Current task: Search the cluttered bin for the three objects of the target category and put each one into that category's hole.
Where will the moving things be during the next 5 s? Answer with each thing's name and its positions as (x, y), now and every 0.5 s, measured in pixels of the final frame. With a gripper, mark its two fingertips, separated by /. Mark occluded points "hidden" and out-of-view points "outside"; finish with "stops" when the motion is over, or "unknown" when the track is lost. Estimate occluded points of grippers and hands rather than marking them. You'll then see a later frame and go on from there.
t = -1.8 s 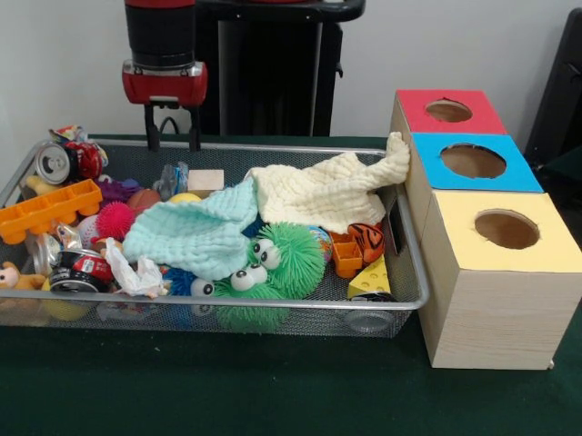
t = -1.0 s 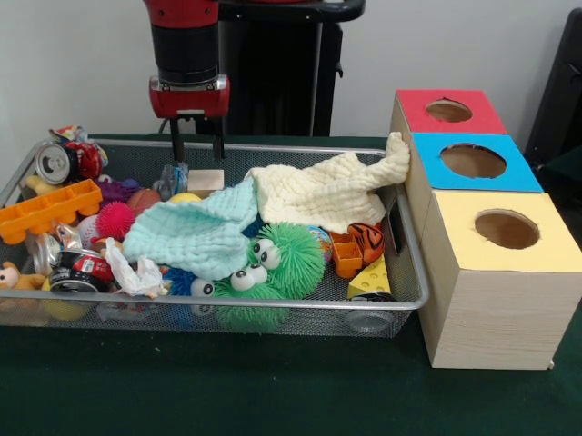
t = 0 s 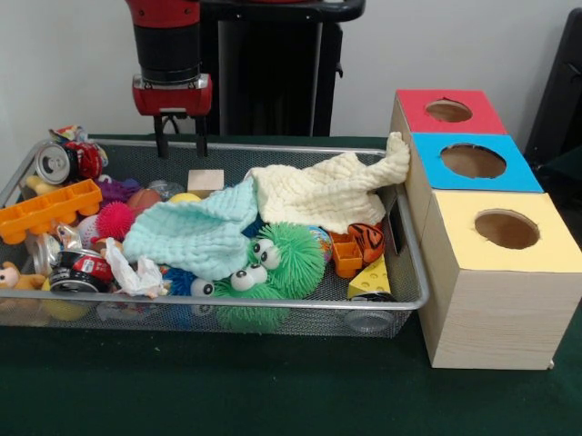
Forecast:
gripper: (193, 157)/(164, 157) (185, 150)/(156, 150) (183, 148)/(154, 148) (189, 150)/(160, 151) (199, 154)/(171, 155) (194, 156)/(166, 158) (196, 159)/(169, 160) (213, 159)/(185, 161) (218, 159)/(189, 161) (215, 160)/(187, 162) (212, 163)/(183, 165)

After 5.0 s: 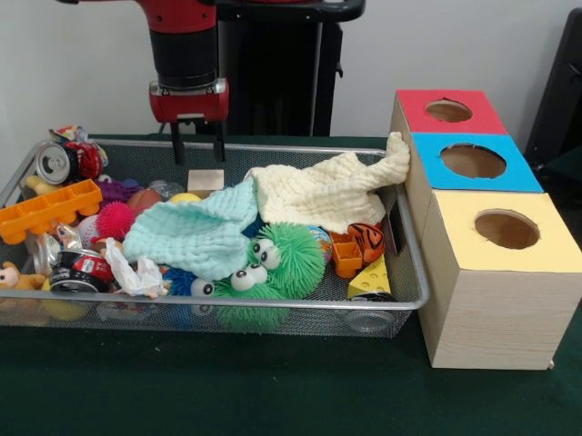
wooden block: (206, 184) (206, 184) (205, 184) (197, 185) (188, 186) (186, 187) (185, 187) (191, 186) (201, 185) stops
crushed clear plastic bottle: (165, 192) (165, 192) (165, 192) (158, 192) (150, 192) (148, 192) (147, 192) (150, 191) (159, 191) stops
crumpled colorful wrapper: (77, 145) (77, 145) (77, 145) (74, 143) (57, 130) (55, 129) (55, 128) (61, 132) (77, 144) stops
gripper: (212, 163)/(184, 165) (219, 169)/(192, 171) (218, 170)/(190, 172) (211, 171)/(184, 172) (201, 171)/(173, 173) (198, 172)/(170, 173) (196, 173)/(168, 174) (194, 175)/(166, 177) (196, 179)/(169, 182) (209, 178)/(182, 182) (212, 179)/(184, 182)

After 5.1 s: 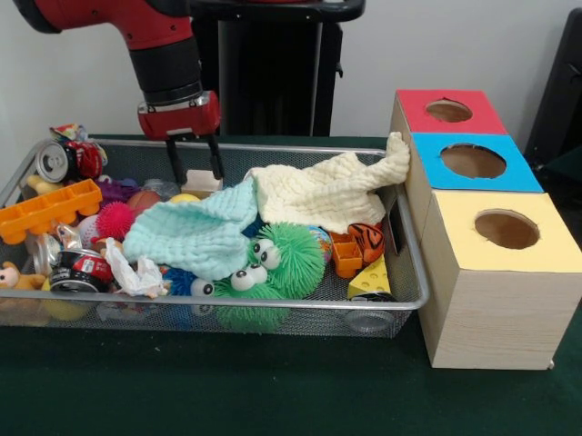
wooden block: (202, 186) (206, 186) (219, 187) (226, 188) (226, 188) (223, 188) stops
gripper: (212, 179)/(185, 183) (217, 180)/(190, 184) (238, 183)/(210, 188) (240, 183)/(212, 188) (241, 184)/(213, 189) (243, 180)/(215, 185) (232, 155)/(203, 158) (210, 129)/(181, 130) (208, 131)/(178, 132) (214, 140)/(184, 142) (204, 145)/(175, 147)

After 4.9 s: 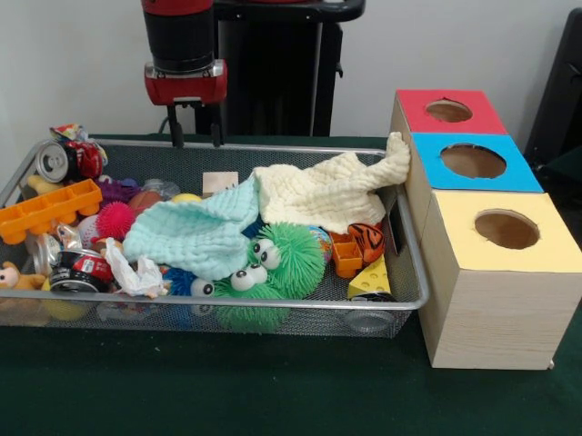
gripper: (210, 145)/(181, 147) (178, 142)/(149, 142) (169, 142)/(140, 142) (183, 156)/(155, 157) (195, 167)/(167, 170) (185, 169)/(158, 171) (182, 171)/(154, 172) (190, 177)/(162, 179) (179, 179)/(152, 180) (166, 176)/(138, 175) (153, 175)/(125, 174)

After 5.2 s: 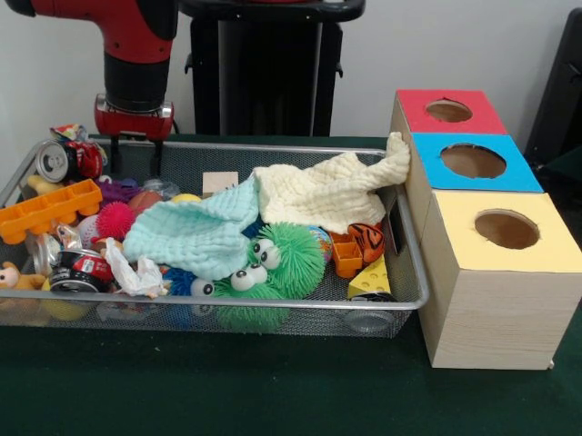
gripper: (146, 175)/(118, 174) (140, 180)/(112, 178) (138, 181)/(109, 178) (128, 175)/(100, 171) (125, 166)/(96, 162) (133, 158)/(103, 153) (140, 162)/(110, 157) (146, 165)/(116, 160) (148, 166)/(119, 162) (158, 170)/(128, 167) (173, 176)/(144, 174)

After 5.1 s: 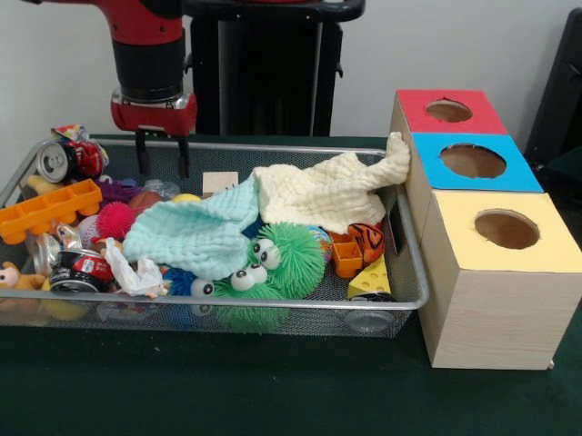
gripper: (176, 177)/(147, 175) (180, 178)/(151, 176) (191, 181)/(163, 179) (196, 182)/(168, 181) (191, 181)/(162, 180) (181, 179)/(153, 178) (181, 179)/(153, 177) (178, 177)/(150, 176) (167, 178)/(138, 176) (153, 181)/(123, 178) (148, 179)/(119, 176)

